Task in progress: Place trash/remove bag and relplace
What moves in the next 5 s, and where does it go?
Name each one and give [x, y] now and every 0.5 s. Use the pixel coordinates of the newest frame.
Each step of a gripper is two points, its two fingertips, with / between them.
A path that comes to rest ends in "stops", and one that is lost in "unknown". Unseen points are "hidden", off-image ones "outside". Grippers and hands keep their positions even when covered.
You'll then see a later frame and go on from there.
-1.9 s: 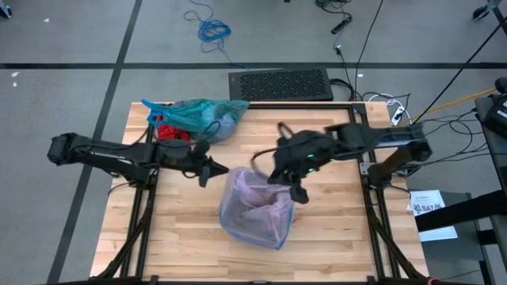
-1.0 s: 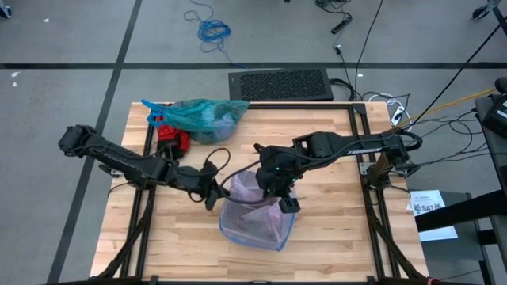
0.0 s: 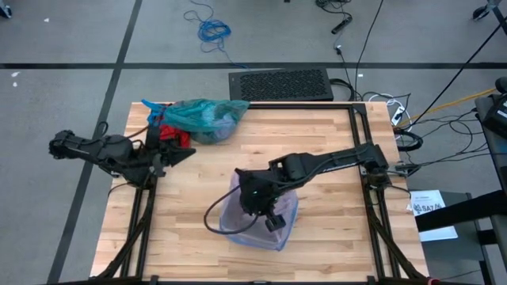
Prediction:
blue trash bin: [258, 210] [257, 205] [255, 197] [253, 195] [253, 192] [253, 189] [254, 187] stops
pink translucent trash bag: [258, 208] [257, 205] [255, 196] [253, 194] [253, 191] [253, 188] [254, 186] stops
robot's left gripper: [200, 153]/[200, 153] [200, 154]/[200, 154] [197, 156]/[197, 156] [197, 176]/[197, 176] [215, 190]/[215, 190] [219, 196]/[219, 196] [219, 195]/[219, 195] [215, 192]/[215, 192] [206, 177]/[206, 177] [222, 198]/[222, 198] [223, 200]/[223, 200]
robot's right gripper: [251, 214]/[251, 214] [254, 211]/[254, 211] [250, 201]/[250, 201] [249, 197]/[249, 197] [248, 193]/[248, 193] [247, 192]/[247, 192] [250, 189]/[250, 189] [252, 185]/[252, 185] [249, 189]/[249, 189] [249, 187]/[249, 187] [253, 190]/[253, 190]

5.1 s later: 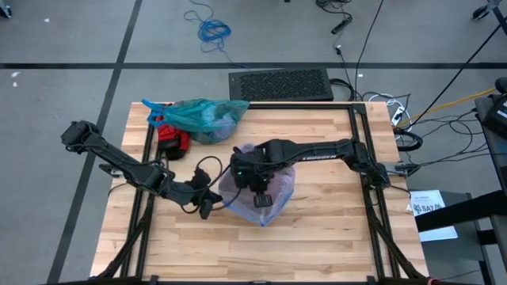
robot's left gripper: [223, 200]/[223, 200] [223, 200]/[223, 200] [217, 196]/[217, 196] [207, 186]/[207, 186] [223, 151]/[223, 151] [239, 154]/[239, 154] [241, 162]/[241, 162] [239, 168]/[239, 168] [229, 159]/[229, 159] [217, 153]/[217, 153] [211, 145]/[211, 145]
robot's right gripper: [252, 189]/[252, 189] [251, 180]/[251, 180] [259, 166]/[259, 166] [263, 167]/[263, 167] [274, 168]/[274, 168] [286, 185]/[286, 185] [293, 189]/[293, 189] [287, 172]/[287, 172] [291, 165]/[291, 165] [297, 163]/[297, 163] [302, 159]/[302, 159]

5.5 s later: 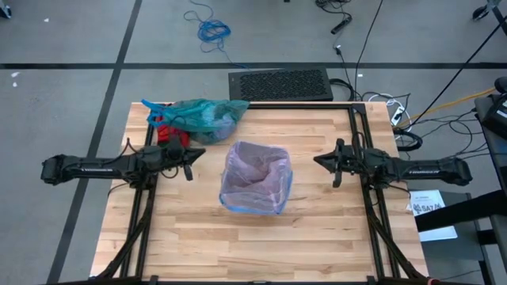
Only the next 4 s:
robot's left gripper: [207, 150]/[207, 150] [207, 157]/[207, 157] [207, 155]/[207, 155] [201, 167]/[201, 167] stops

